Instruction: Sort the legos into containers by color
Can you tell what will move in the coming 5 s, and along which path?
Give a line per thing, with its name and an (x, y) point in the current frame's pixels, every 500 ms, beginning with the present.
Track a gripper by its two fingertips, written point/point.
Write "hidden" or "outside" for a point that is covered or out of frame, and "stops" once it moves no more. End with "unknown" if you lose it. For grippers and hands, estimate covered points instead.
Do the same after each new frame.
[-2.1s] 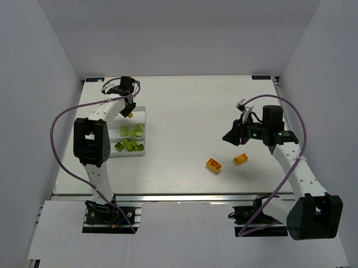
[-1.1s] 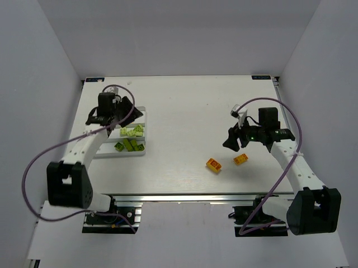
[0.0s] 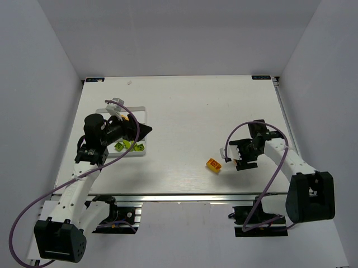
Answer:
flat rectangular orange lego: (241, 159) hidden hidden (174, 105) (137, 108) (132, 108) (131, 112) (131, 117) stops
robot's left gripper: (140, 124)/(151, 128) (140, 124)/(151, 128) (137, 123)/(149, 127) (118, 120)/(135, 124) (113, 118)/(131, 122) (114, 119)/(131, 122) (115, 119)/(132, 123) (118, 119)/(135, 123) (131, 124)/(145, 128) (142, 133)/(154, 134) (189, 145)/(203, 149)
robot's right gripper: (243, 166)/(238, 150) (243, 166)/(239, 153) (239, 154)/(237, 147) (173, 105)/(174, 99) (136, 112)/(138, 106) (132, 111)/(135, 106) (130, 115)/(135, 104) (146, 112)/(153, 103) (192, 120)/(201, 109) (212, 137)/(217, 129) (224, 130)/(232, 125)

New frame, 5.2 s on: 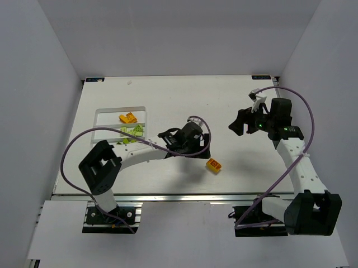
chunky rounded orange lego: (214, 165) (214, 165) (214, 165) (214, 165) (213, 165) (212, 166) (164, 138) (129, 118) (114, 115) (111, 117) (114, 118)
robot's left gripper: (192, 153)/(209, 155) (204, 157)/(221, 149) (203, 165)/(219, 156) (205, 166)/(220, 157) (210, 165)/(220, 159) (208, 165)/(214, 162) (154, 129)/(160, 124) (121, 116)/(127, 112) (108, 114)/(114, 111) (103, 113)/(108, 110) (104, 115)/(117, 106)
robot's right gripper: (229, 126)/(241, 121) (237, 121)/(251, 117) (242, 120)/(256, 117) (243, 120)/(257, 117) (244, 121)/(257, 118) (245, 120)/(257, 118) (247, 121)/(249, 121) (245, 123)/(245, 123) (244, 123)/(245, 123) (243, 123)/(245, 122) (240, 126)/(248, 122)

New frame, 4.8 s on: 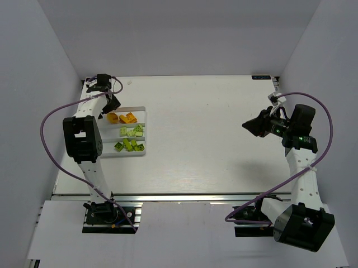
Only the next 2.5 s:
robot's left gripper: (101, 117)/(113, 110) (116, 105)/(130, 97) (132, 125)/(144, 127) (128, 125)/(141, 130) stops
robot's right gripper: (243, 124)/(246, 122) (236, 129)/(247, 122) (238, 128)/(250, 123) (246, 123)/(260, 121) (249, 123)/(264, 121) (248, 125)/(261, 122)

